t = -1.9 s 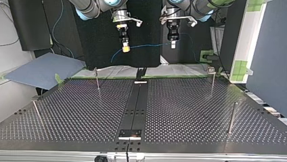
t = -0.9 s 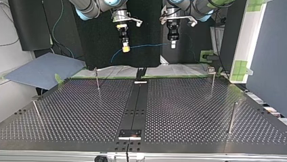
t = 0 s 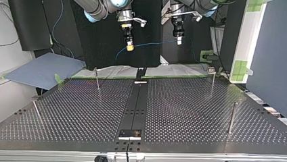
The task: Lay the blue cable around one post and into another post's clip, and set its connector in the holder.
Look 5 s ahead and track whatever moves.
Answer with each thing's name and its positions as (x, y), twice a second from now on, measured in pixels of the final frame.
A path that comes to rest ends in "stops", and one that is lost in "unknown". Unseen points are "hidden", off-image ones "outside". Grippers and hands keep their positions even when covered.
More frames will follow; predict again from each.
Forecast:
blue cable: (167, 42) (166, 41) (166, 42) (166, 49) (164, 58) (170, 64) (179, 69) (190, 73) (202, 79) (208, 87) (213, 95)
robot's left gripper: (179, 44) (180, 41) (179, 43) (182, 50) (183, 61) (195, 71) (209, 70) (233, 78) (237, 84) (242, 97) (267, 114)
robot's right gripper: (130, 48) (128, 46) (130, 46) (129, 51) (125, 61) (120, 66) (122, 70) (129, 74) (139, 80) (146, 84) (150, 87)

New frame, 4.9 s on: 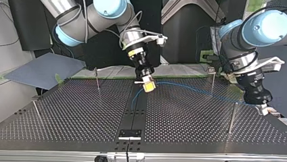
blue cable: (213, 95) (213, 98) (214, 101) (214, 103) (215, 106) (215, 107) (214, 107) (213, 105) (212, 104) (211, 104) (209, 104)
robot's left gripper: (262, 112) (277, 115) (269, 117) (269, 120) (268, 123) (265, 124) (254, 122) (251, 121) (249, 120) (247, 118) (240, 115)
robot's right gripper: (149, 86) (152, 89) (151, 93) (154, 98) (160, 101) (163, 104) (163, 103) (163, 99) (162, 96) (162, 90) (162, 90)

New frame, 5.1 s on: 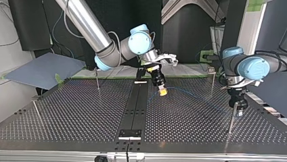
blue cable: (209, 103) (208, 102) (206, 102) (204, 102) (198, 101) (189, 99) (182, 97) (177, 95) (172, 92) (169, 82) (165, 80)
robot's left gripper: (239, 114) (237, 114) (237, 114) (239, 113) (238, 113) (238, 113) (235, 114) (229, 111) stops
robot's right gripper: (162, 90) (162, 90) (162, 90) (157, 87) (143, 86) (132, 82) (121, 75) (111, 69) (104, 62) (98, 55) (92, 49)

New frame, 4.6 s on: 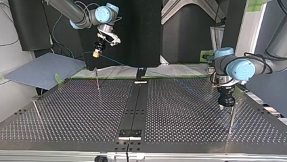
blue cable: (170, 77) (164, 81) (161, 81) (159, 82) (159, 81) (158, 82) (156, 84) (155, 82) stops
robot's right gripper: (97, 54) (90, 48) (83, 46) (78, 52) (84, 49) (84, 46) (82, 46) (79, 51) (77, 57) (77, 58) (79, 59)

